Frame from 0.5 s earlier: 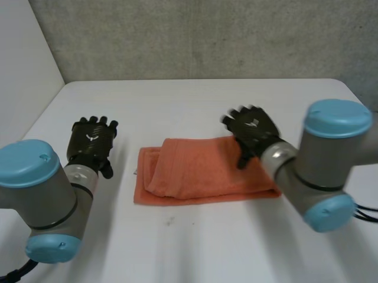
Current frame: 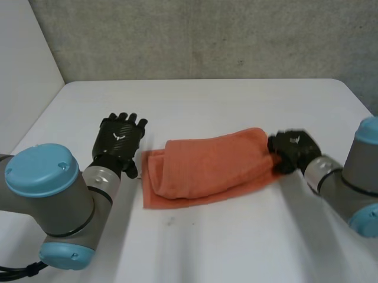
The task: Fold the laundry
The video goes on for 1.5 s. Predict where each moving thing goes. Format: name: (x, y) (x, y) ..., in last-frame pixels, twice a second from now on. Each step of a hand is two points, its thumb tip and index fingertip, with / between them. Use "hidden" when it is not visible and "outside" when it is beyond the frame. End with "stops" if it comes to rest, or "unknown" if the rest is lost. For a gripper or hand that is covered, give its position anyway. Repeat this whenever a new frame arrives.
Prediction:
orange towel: (209, 169) (184, 175) stops
left robot hand: (133, 176)/(144, 121) (114, 162)/(121, 107) (113, 138)/(117, 76) (112, 114)/(112, 44)
right robot hand: (275, 170)/(271, 149) (151, 192)/(138, 179) (208, 146)/(201, 111) (265, 101)/(265, 43)

